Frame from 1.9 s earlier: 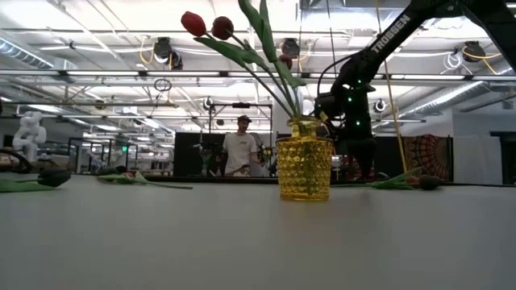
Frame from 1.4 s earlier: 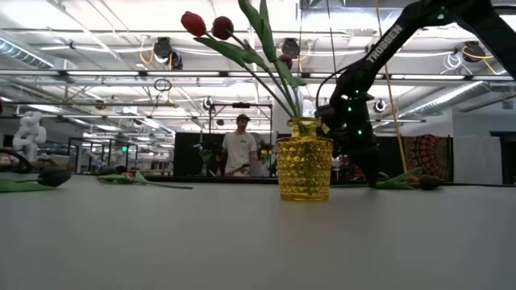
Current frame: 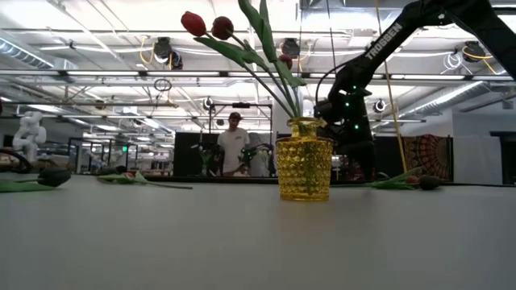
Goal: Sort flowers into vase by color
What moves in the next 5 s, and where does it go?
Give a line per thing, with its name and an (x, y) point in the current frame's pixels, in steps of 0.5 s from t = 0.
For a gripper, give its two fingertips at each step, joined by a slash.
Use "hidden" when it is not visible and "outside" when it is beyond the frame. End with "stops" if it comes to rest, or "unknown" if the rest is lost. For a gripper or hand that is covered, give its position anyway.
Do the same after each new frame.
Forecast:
red tulip with green leaves: (392, 180) (392, 180) (392, 180) (395, 181) (397, 181) (400, 181) (402, 177) (397, 152) (389, 113) (364, 75) (324, 44)
dark purple tulip: (404, 184) (404, 184) (404, 184) (407, 184) (409, 184) (412, 184) stops
robot's right gripper: (369, 180)/(369, 177) (367, 180)/(368, 177) (363, 182)/(364, 179) (375, 189)/(375, 186) (373, 189)/(373, 187) (377, 188)/(377, 188) (378, 181)/(378, 181) (371, 150)/(371, 150) (367, 98)/(367, 98) (346, 63)/(346, 63) (292, 20)/(292, 20)

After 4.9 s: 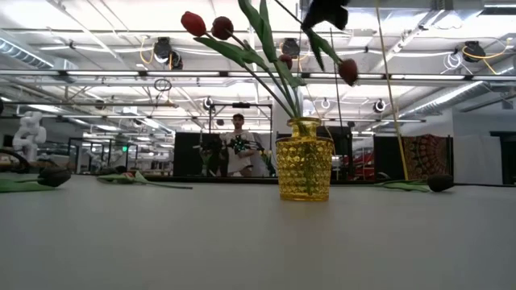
red tulip with green leaves: (322, 46) (334, 36) (346, 26) (346, 22) (337, 21) (332, 19) (333, 18) (333, 17) (330, 16) (325, 22) (316, 29)
robot's right gripper: (302, 29)/(302, 29) (276, 5)/(276, 5) (301, 6)/(301, 6) outside outside outside outside outside outside outside outside

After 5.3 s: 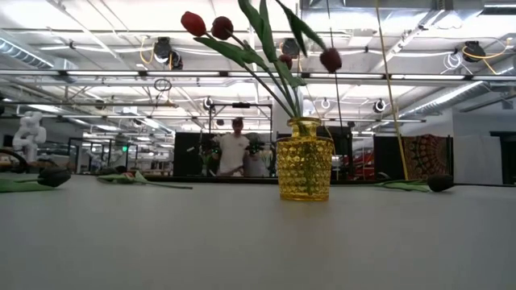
red tulip with green leaves: (306, 34) (298, 13) (303, 10) (307, 8) (312, 6) (305, 9) (302, 9) (329, 4) (329, 2) hidden hidden

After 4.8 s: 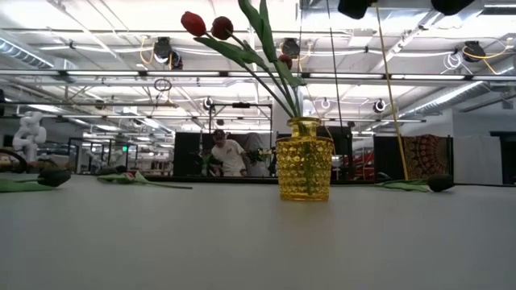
red tulip with green leaves: hidden hidden hidden hidden hidden hidden hidden hidden (302, 17) (302, 24) (302, 31)

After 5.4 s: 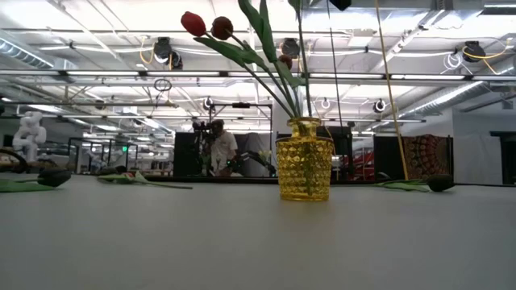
red tulip with green leaves: (302, 36) (302, 37) (302, 38) (299, 43) (294, 50) (291, 54) (289, 58) (287, 60) (288, 61) stops
robot's left gripper: outside outside outside outside outside outside outside outside outside outside (143, 21)/(152, 17)
robot's right gripper: outside outside outside (288, 8)/(288, 8) (283, 21)/(283, 21) (280, 40)/(280, 40) (280, 44)/(280, 44) (276, 36)/(281, 44) outside outside outside

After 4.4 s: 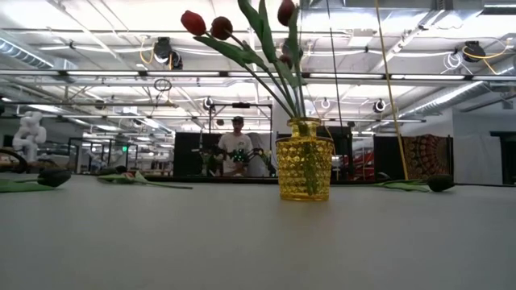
robot's left gripper: outside (145, 13)/(153, 8) (153, 48)/(163, 45) (145, 76)/(156, 76) (157, 107)/(167, 108) (151, 132)/(162, 133) (145, 154)/(156, 155) (147, 166)/(158, 166) (145, 171)/(156, 171) (142, 171)/(153, 170) (138, 177)/(149, 177)

